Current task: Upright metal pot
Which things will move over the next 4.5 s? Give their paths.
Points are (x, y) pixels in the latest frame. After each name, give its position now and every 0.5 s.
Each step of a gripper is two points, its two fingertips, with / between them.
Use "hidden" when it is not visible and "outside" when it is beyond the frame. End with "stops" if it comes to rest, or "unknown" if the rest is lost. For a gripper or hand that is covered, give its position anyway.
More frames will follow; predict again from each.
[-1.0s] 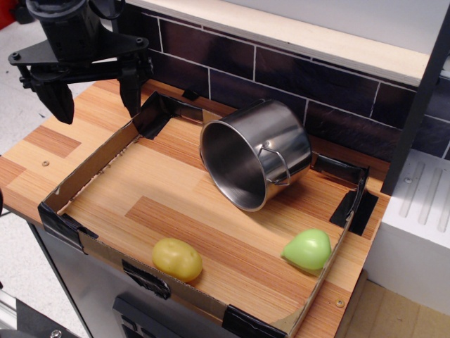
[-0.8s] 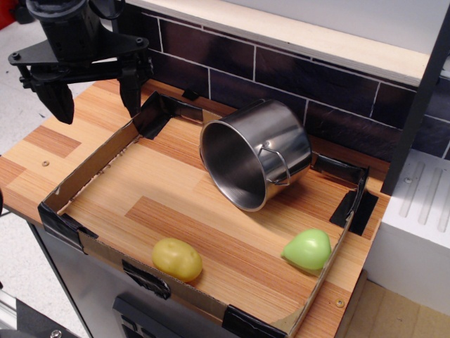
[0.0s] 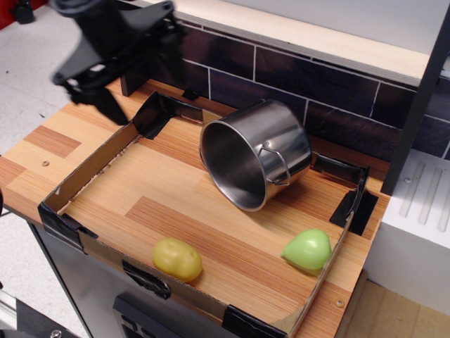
metal pot: (255, 154) (255, 154) (255, 154) (255, 154) (259, 151) (177, 174) (160, 155) (183, 169) (174, 173) (174, 173)
black robot gripper: (124, 124)/(181, 84) (187, 141)/(236, 96) (221, 159)/(262, 110) (245, 158)/(280, 120) (269, 141)/(280, 127) (210, 151)/(221, 147) (198, 134)/(207, 127) (215, 140)/(225, 132) (207, 141)/(224, 125) (198, 124)/(233, 89)

